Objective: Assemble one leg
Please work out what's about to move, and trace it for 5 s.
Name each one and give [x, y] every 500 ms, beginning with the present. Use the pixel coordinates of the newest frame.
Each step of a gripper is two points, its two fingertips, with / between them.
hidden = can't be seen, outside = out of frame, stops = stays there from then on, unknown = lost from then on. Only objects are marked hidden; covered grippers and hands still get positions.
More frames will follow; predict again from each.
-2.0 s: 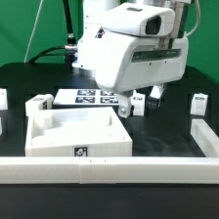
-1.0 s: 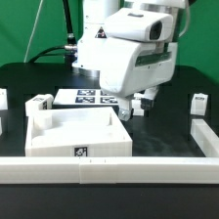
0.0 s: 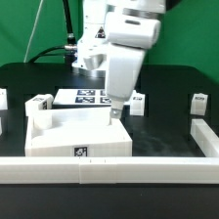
white square tabletop: [78, 133] [78, 133] [77, 134] [75, 135] [72, 135] [74, 136] [103, 137] [140, 140] [156, 142] stops
gripper: [115, 116]/[117, 104] [93, 117]/[91, 104] [88, 119]/[86, 106] [81, 127]/[80, 112] [80, 121]/[80, 118] [80, 120]/[80, 119] [106, 121]/[106, 120] [142, 125]/[142, 124] [156, 125]/[156, 124] [157, 130]/[154, 121] [158, 133]/[153, 118]

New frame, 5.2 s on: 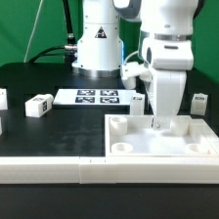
gripper: [158, 129]/[153, 115] [156, 107]/[154, 96] [151, 107]/[159, 97] [156, 104]/[183, 99] [166, 103]/[199, 102] [177, 99]/[208, 101] [171, 99]/[202, 101] [177, 94]/[208, 98] [175, 95]/[206, 97] [179, 97]/[210, 100] [187, 102]/[217, 104]

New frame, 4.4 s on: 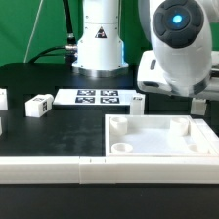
white table leg with tags: [199, 104] [199, 104] [199, 104] [197, 102] [190, 95] [187, 85] [183, 75] [170, 67] [169, 70] [172, 75] [179, 81]
gripper: [175, 98]/[206, 101] [189, 100]/outside [187, 103]/[215, 105] [194, 103]/[207, 105] [193, 103]/[206, 104] [179, 77]/[193, 77] [182, 80]/[196, 80] [160, 66]/[175, 66] [164, 66]/[180, 65] [173, 72]/[190, 70] [179, 74]/[195, 72]

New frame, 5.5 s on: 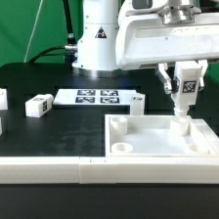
white table leg with tags: [185, 88] [195, 98] [204, 109] [202, 115] [200, 121] [197, 127] [197, 127] stops
gripper: [177, 91]/[194, 89] [177, 93]/[194, 91] [195, 112]/[214, 109] [189, 127]/[208, 125] [187, 134]/[206, 132] [179, 137]/[213, 133] [175, 138]/[216, 133] [174, 111]/[216, 107] [177, 119]/outside [181, 125]/[217, 117] [190, 123]/[209, 119]

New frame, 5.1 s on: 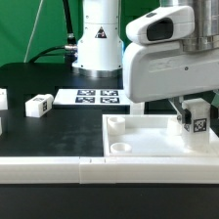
white table leg with tags: [196, 126] [197, 127] [196, 127] [197, 127] [202, 128] [202, 128] [200, 127] [195, 127] [192, 128] stops
gripper: [189, 123]/[209, 119] [186, 125]/[208, 126] [182, 123]/[198, 128] [182, 121]/[192, 127] [176, 119]/[211, 129] [173, 121]/outside [175, 122]/outside [187, 122]/[208, 121] [181, 123]/[202, 125] [179, 122]/[194, 127] [182, 121]/[189, 128]

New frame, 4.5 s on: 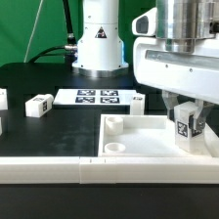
white table leg with tags: [190, 128] [191, 128] [193, 129] [194, 129] [194, 129] [194, 129] [194, 129] [194, 129] [194, 130] stops
gripper: [179, 122]/[194, 127] [182, 121]/[189, 128] [179, 117]/[196, 131] [176, 117]/[217, 127] [172, 122]/[217, 124] [175, 123]/[215, 124] [185, 123]/[206, 124] [185, 122]/[202, 127] [190, 121]/[196, 128] [190, 119]/[197, 131] [186, 118]/[214, 132]

